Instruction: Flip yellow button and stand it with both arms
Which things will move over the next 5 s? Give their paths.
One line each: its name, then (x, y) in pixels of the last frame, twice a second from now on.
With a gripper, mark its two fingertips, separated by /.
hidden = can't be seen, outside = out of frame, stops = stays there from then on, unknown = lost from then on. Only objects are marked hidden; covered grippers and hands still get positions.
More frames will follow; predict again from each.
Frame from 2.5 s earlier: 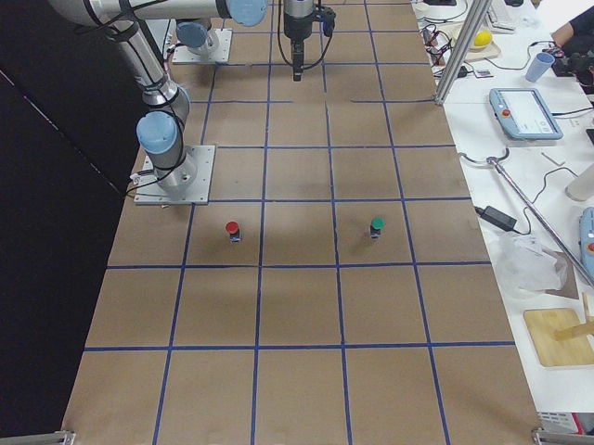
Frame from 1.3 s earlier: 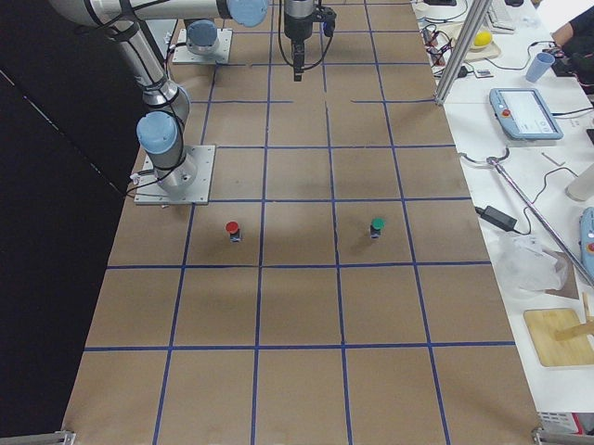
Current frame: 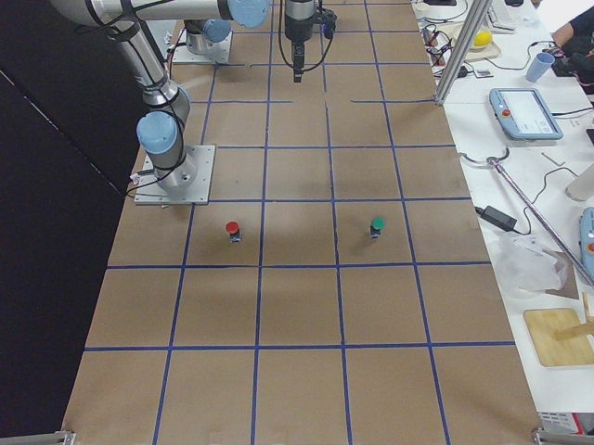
robot's left gripper: (309, 1)/(305, 9) (309, 7)/(304, 15) (309, 9)/(305, 16) (310, 10)/(309, 13) (315, 4)/(314, 7) (324, 7)/(324, 8) (319, 3)/outside outside outside stops
robot's right gripper: (297, 64)/(297, 83) (297, 65)/(297, 84) (297, 67)/(296, 85) (300, 67)/(294, 85) (308, 56)/(293, 74) (314, 41)/(293, 57) (324, 28)/(300, 44) (327, 10)/(303, 26) outside/(301, 10) outside/(297, 4) outside/(299, 3)

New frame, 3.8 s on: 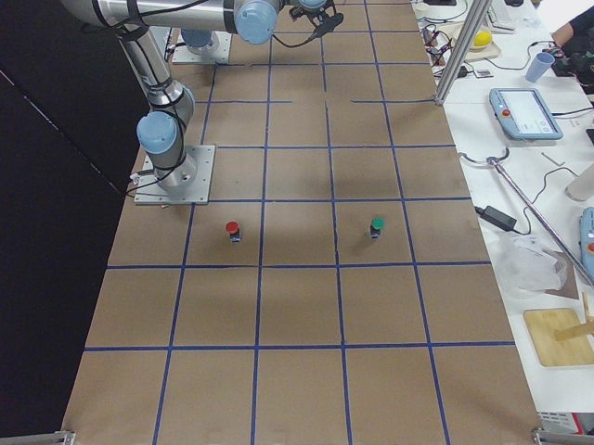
robot's left gripper: outside outside outside outside outside outside outside (309, 3)/outside (309, 7)/(312, 2) outside outside
robot's right gripper: outside/(302, 15) outside/(297, 5) outside/(298, 5) outside/(302, 1) outside outside outside (333, 17)/(322, 23) (326, 60)/(317, 68) (321, 113)/(312, 120) (315, 161)/(306, 166)

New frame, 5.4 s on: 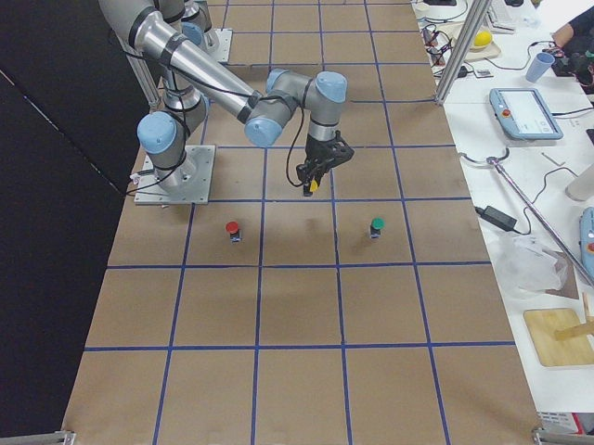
yellow push button: (311, 188) (311, 208) (311, 217) (311, 224) (309, 227) (307, 227) stops
robot's right gripper: (315, 188)/(306, 192) (315, 207)/(306, 211) (317, 220)/(308, 223) (315, 224)/(306, 227) (313, 228)/(304, 231) (313, 228)/(304, 231) (316, 225)/(302, 230) (319, 211)/(303, 222) (324, 179)/(310, 193) (318, 116)/(309, 133) (293, 73)/(289, 91)

